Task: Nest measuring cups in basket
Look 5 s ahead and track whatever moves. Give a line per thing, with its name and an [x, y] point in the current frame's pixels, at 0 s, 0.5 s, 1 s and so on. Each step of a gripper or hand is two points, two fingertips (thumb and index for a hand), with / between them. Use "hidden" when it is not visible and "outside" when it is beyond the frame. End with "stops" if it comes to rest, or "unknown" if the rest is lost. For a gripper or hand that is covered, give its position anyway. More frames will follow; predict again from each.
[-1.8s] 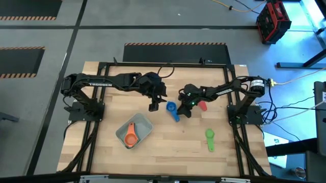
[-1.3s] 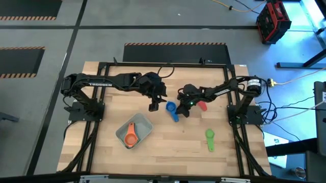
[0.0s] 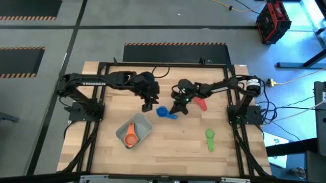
blue measuring cup: [165, 113] [162, 110] [165, 115] [167, 120] [168, 121] [168, 121] [168, 121] [167, 121] [167, 121] [155, 127] [140, 132]
robot's left gripper: [159, 99]/[159, 103] [143, 104]/[143, 108] [149, 106]/[149, 110] [159, 105]/[159, 110] [164, 110]/[163, 115] [165, 113]/[165, 117] [166, 113]/[166, 117] [166, 115]/[166, 115] [166, 116]/[166, 116] [152, 123]/[152, 123] [135, 133]/[135, 133]
robot's right gripper: [169, 114]/[169, 114] [167, 110]/[167, 110] [170, 115]/[170, 114] [171, 119]/[171, 119] [171, 119]/[171, 119] [172, 119]/[172, 119] [171, 119]/[171, 119] [171, 119]/[171, 119] [169, 118]/[169, 118] [176, 103]/[175, 102] [175, 96]/[174, 94]

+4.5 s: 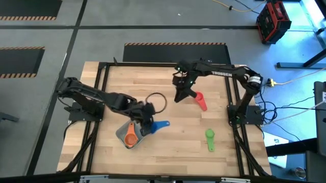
blue measuring cup: [155, 127] [140, 132] [133, 133] [132, 133] stops
robot's left gripper: [152, 123]/[152, 123] [135, 133]/[135, 133] [126, 134]/[126, 134] [126, 137]/[126, 137] [124, 138]/[125, 139] [123, 138]/[127, 139] [135, 130]/[138, 133] [159, 109]/[160, 113] [164, 96]/[164, 100] stops
robot's right gripper: [176, 103]/[175, 102] [175, 96]/[174, 94] [174, 94]/[173, 93] [174, 94]/[173, 92] [174, 94]/[173, 92] [174, 94]/[173, 93] [182, 91]/[182, 89] [193, 90]/[193, 88] [204, 95]/[206, 93] [205, 98]/[207, 97] [205, 99]/[206, 99]

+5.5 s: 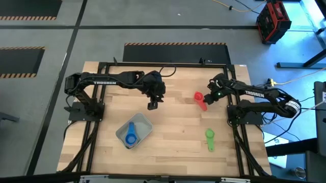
robot's right gripper: [203, 102]/[204, 101] [201, 103]/[202, 102] [200, 101]/[201, 101] [200, 100]/[201, 100] [200, 100]/[201, 100] [199, 101]/[200, 101] [199, 102]/[200, 101] [198, 101]/[199, 101] [198, 101]/[199, 101] [193, 97]/[193, 97] [191, 91]/[190, 89]

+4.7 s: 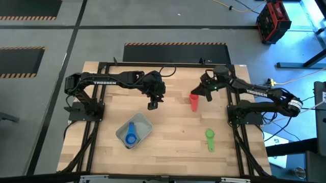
red measuring cup: [194, 100] [194, 100] [194, 100] [194, 100] [194, 100] [192, 101] [185, 103] [181, 108] [178, 115] [176, 121] [177, 122]
human hand: outside [23, 167]/[27, 170] [51, 118]/[52, 121] [82, 61]/[81, 66] [108, 21]/[105, 26] outside outside outside outside outside outside
robot's left gripper: [164, 98]/[164, 101] [164, 97]/[164, 101] [164, 97]/[164, 101] [164, 97]/[164, 101] [164, 97]/[164, 101] [162, 97]/[162, 101] [158, 100]/[158, 105] [170, 109]/[168, 113] [174, 113]/[172, 117] [173, 116]/[170, 120] [172, 119]/[169, 123]
robot's right gripper: [191, 93]/[191, 93] [191, 89]/[191, 86] [198, 90]/[201, 86] [197, 94]/[199, 90] [196, 96]/[198, 92] [194, 96]/[194, 96] [179, 94]/[178, 94] [176, 110]/[176, 109] [170, 115]/[169, 114] [169, 116]/[169, 115] [169, 117]/[169, 117]

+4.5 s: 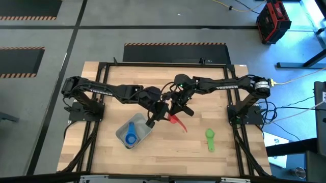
robot's right gripper: [169, 116]/[169, 115] [169, 117]/[169, 117] [170, 118]/[170, 118] [171, 119]/[171, 118] [173, 119]/[173, 119] [173, 116]/[173, 116] [172, 116]/[171, 116] [172, 117]/[171, 115] [178, 113]/[177, 110] [187, 120]/[187, 117] [187, 116]/[188, 113]

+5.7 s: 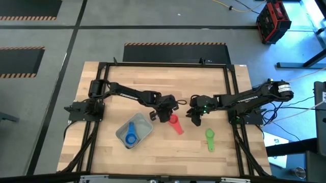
red measuring cup: [175, 123] [177, 123] [178, 120] [179, 120] [174, 112] [164, 108] hidden hidden hidden hidden hidden
robot's left gripper: [172, 116]/[169, 117] [172, 120]/[169, 120] [170, 120]/[170, 120] [171, 120]/[171, 120] [171, 115]/[171, 115] [151, 122]/[151, 122] [133, 140]/[133, 140] [128, 145]/[128, 145] [129, 143]/[129, 143] [131, 142]/[131, 142] [131, 145]/[131, 145]
robot's right gripper: [186, 116]/[187, 113] [186, 116]/[186, 113] [185, 116]/[186, 113] [185, 115]/[186, 111] [186, 108]/[186, 105] stops

